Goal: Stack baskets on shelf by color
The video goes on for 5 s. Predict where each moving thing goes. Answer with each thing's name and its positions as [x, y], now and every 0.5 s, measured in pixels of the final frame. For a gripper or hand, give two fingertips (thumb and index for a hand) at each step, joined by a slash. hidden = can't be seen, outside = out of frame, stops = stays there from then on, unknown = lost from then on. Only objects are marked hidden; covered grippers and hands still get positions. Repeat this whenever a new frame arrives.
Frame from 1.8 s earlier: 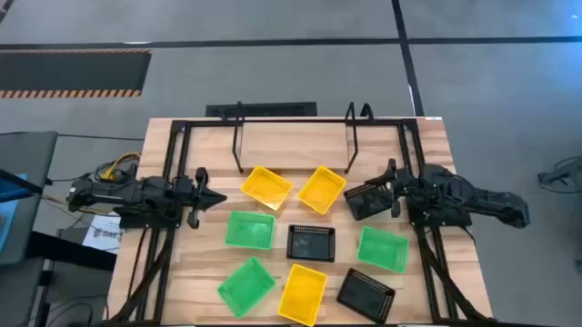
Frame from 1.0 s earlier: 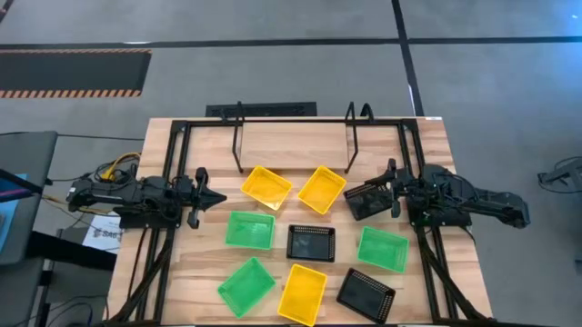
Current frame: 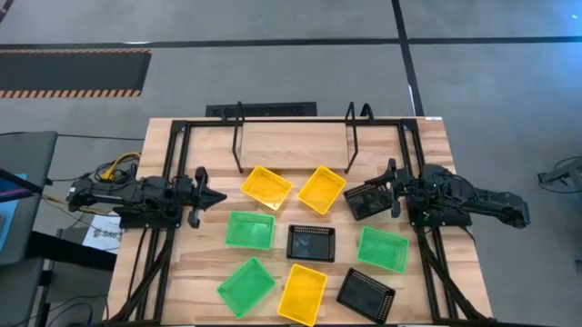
black plastic basket: [369, 199] [369, 199] [369, 199] [369, 199] [369, 199] [369, 199] [369, 199] [369, 199] [365, 196] [345, 173] [315, 151]
robot's left gripper: [227, 196]/[227, 196] [226, 184]/[226, 184] [224, 179]/[224, 179] [226, 182]/[226, 182] stops
robot's right gripper: [365, 192]/[364, 182] [366, 186]/[365, 176] [379, 148]/[381, 145] [378, 149]/[379, 146] [383, 151]/[383, 151] [393, 174]/[400, 171] [384, 187]/[396, 182] [379, 199]/[390, 195] [381, 199]/[381, 198] [372, 143]/[373, 142] [327, 129]/[327, 129]

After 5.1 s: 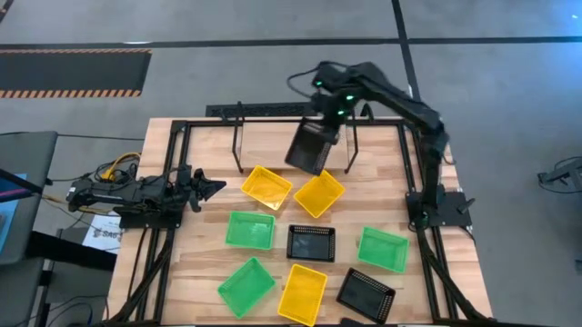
black plastic basket: [309, 146] [310, 144] [311, 143] [314, 143] [316, 143] stops
human hand: outside [356, 325]/[363, 318] [356, 323]/[363, 314] [356, 321]/[364, 307] [356, 320]/[364, 303] [356, 322]/[365, 306] [354, 317]/[361, 299] [348, 316]/[351, 295] [344, 325]/[347, 312] outside outside
robot's right gripper: [321, 134]/[321, 133] [315, 133]/[315, 133] [323, 122]/[323, 122] [322, 127]/[322, 127] [323, 129]/[323, 129] [325, 134]/[325, 134] [326, 135]/[326, 133] [321, 125]/[321, 119] [314, 127]/[316, 119] [316, 161]/[320, 154] [311, 212]/[317, 205]

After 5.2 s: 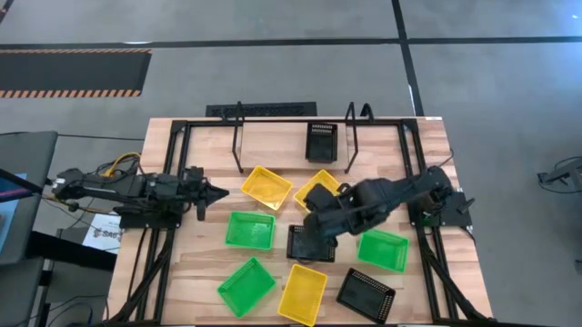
yellow plastic basket: [266, 187] [266, 187] [266, 187] [271, 187] [279, 186] [281, 178] [281, 167] [275, 142] [270, 134] [267, 139] [264, 144]
robot's left gripper: [230, 194]/[230, 194] [245, 206]/[245, 207] [255, 195]/[252, 204] [253, 192]/[253, 195] [260, 199]/[260, 199] [259, 177]/[259, 177] [259, 168]/[259, 168] [268, 158]/[268, 158] [270, 156]/[270, 156] [275, 152]/[275, 152] [272, 157]/[272, 157]
robot's right gripper: [312, 220]/[318, 213] [314, 224]/[320, 217] [316, 229]/[321, 220] [319, 232]/[324, 224] [321, 231]/[325, 224] [340, 223]/[342, 218] [352, 224]/[353, 219] [351, 223]/[353, 217] [362, 208]/[363, 202] [370, 196]/[371, 190] [369, 198]/[370, 191]

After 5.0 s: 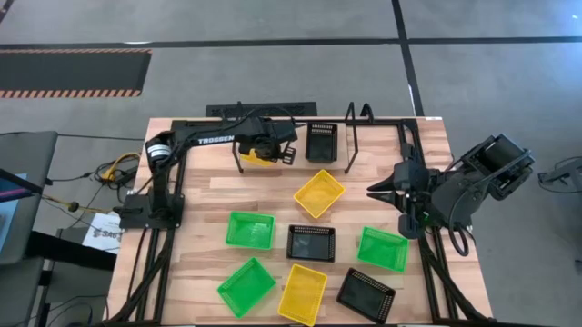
robot's left gripper: [272, 157]/[272, 157] [273, 156]/[274, 156] [277, 150]/[284, 152] [266, 132]/[271, 136] [243, 156]/[247, 162] [219, 164]/[225, 169] [220, 164]/[225, 169] [244, 169]/[248, 175] [244, 173]/[249, 179] [243, 175]/[246, 182] [241, 175]/[244, 182]
robot's right gripper: [369, 198]/[370, 191] [370, 200]/[370, 194] [370, 202]/[370, 196] [370, 213]/[370, 207] [380, 226]/[382, 222] [369, 223]/[373, 220] [332, 218]/[340, 212] [347, 215]/[355, 209] [336, 208]/[346, 206] [325, 211]/[335, 212] [319, 201]/[329, 203]

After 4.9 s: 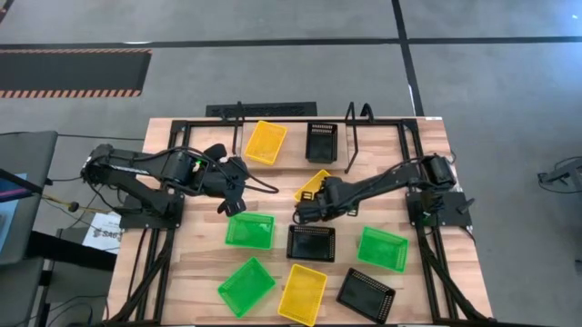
yellow plastic basket: [319, 193] [326, 197] [327, 199] [328, 200] [328, 200] [328, 199] [331, 191] [313, 193] [320, 195] [309, 193] [301, 206]
robot's left gripper: [241, 175]/[244, 182] [241, 175]/[243, 182] [241, 174]/[244, 182] [240, 178]/[243, 185] [239, 178]/[243, 185] [240, 179]/[244, 185] [240, 178]/[245, 184] [249, 169]/[253, 175] [264, 152]/[268, 160] [279, 164]/[282, 175] [286, 157]/[289, 168]
robot's right gripper: [320, 201]/[330, 203] [325, 212]/[336, 213] [329, 213]/[338, 209] [339, 217]/[341, 208] [341, 215]/[340, 206] [340, 217]/[339, 209] [339, 203]/[339, 203] [322, 209]/[322, 209] [327, 213]/[327, 213] [309, 211]/[309, 211] [311, 227]/[311, 227]

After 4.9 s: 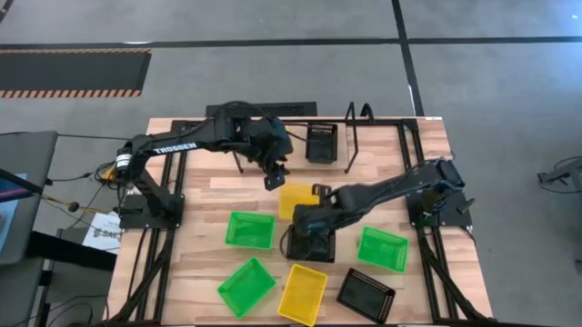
yellow plastic basket: [303, 203] [293, 219] [290, 212] [291, 207] [292, 199] [292, 196] [291, 197] [288, 199] [285, 194] [281, 154] [278, 122]
robot's left gripper: [286, 160]/[288, 171] [267, 169]/[269, 180] [271, 183]/[272, 193] [274, 184]/[276, 193] [278, 173]/[279, 183] [276, 175]/[278, 185] [272, 180]/[274, 190] [267, 191]/[267, 192] [270, 189]/[270, 189] [275, 173]/[275, 173] [252, 119]/[252, 119]
robot's right gripper: [309, 222]/[309, 221] [301, 235]/[300, 235] [302, 226]/[302, 226] [302, 222]/[302, 222] [302, 213]/[302, 213] [301, 213]/[301, 213] [299, 213]/[299, 213] [298, 214]/[298, 214] [297, 218]/[297, 209] [328, 194]/[332, 181] [345, 189]/[345, 187]

